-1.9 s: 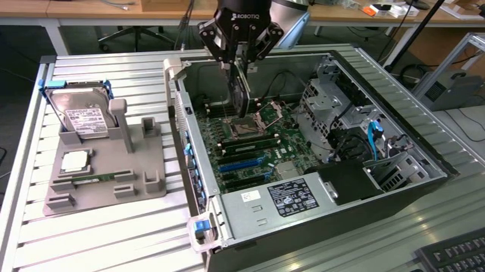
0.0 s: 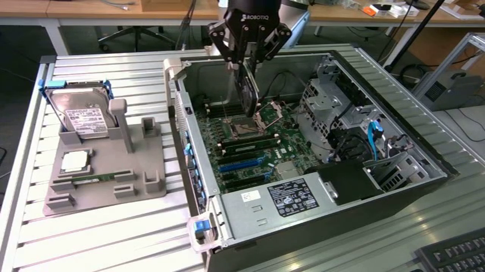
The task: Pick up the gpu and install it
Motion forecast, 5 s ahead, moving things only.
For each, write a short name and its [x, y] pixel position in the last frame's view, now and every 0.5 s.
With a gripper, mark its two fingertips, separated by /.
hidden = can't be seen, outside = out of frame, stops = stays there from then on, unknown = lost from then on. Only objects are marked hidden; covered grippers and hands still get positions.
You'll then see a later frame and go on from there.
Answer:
graphics card: [245, 85] [246, 85] [247, 85] [248, 85] [250, 85] [250, 85] [251, 85] [252, 85] [254, 85] stops
black Robotiq gripper: [244, 73]/[251, 72] [245, 73]/[252, 72] [247, 73]/[253, 72] [247, 73]/[254, 72] [249, 73]/[256, 72] [250, 73]/[257, 72] [251, 73]/[257, 72] [252, 73]/[258, 72] [253, 73]/[260, 72] stops

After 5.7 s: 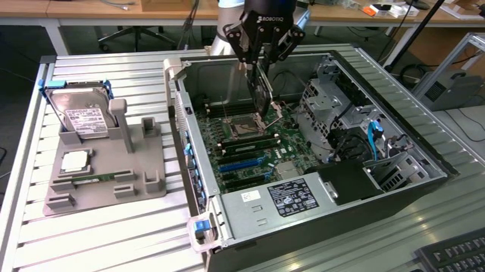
graphics card: [258, 85] [259, 85] [260, 85] [261, 85] [262, 85] [263, 85] [265, 85] [266, 85] stops
black Robotiq gripper: [258, 73]/[264, 73] [259, 73]/[265, 73] [260, 73]/[266, 73] [261, 73]/[267, 73] [262, 73]/[269, 73] [263, 74]/[270, 73] [265, 74]/[271, 73] [266, 74]/[273, 73] stops

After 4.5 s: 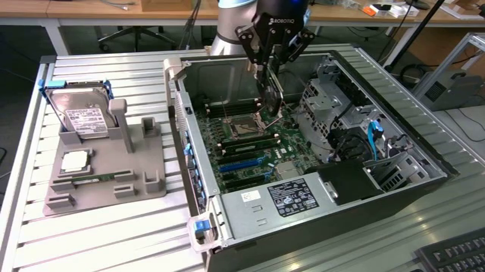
graphics card: [268, 85] [270, 85] [271, 85] [272, 85] [273, 85] [273, 85] [274, 85] stops
black Robotiq gripper: [268, 74]/[275, 73] [270, 74]/[276, 73] [271, 74]/[277, 73] [272, 74]/[278, 73] [273, 74]/[279, 73] [274, 74]/[281, 73] [275, 74]/[282, 73] stops

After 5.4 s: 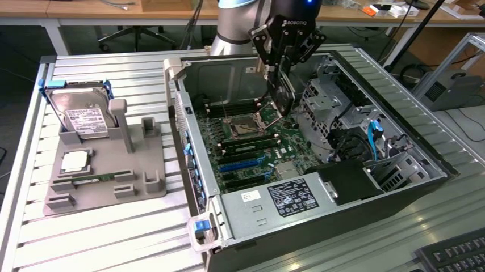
graphics card: [279, 85] [280, 85] [281, 85] [282, 85] [283, 85] [284, 85] [285, 85] [287, 85] stops
black Robotiq gripper: [280, 75]/[286, 74] [281, 75]/[288, 74] [282, 75]/[289, 74] [283, 75]/[290, 74] [284, 75]/[291, 74] [285, 75]/[292, 74] [286, 75]/[293, 74] [287, 75]/[294, 74] [289, 75]/[296, 74] stops

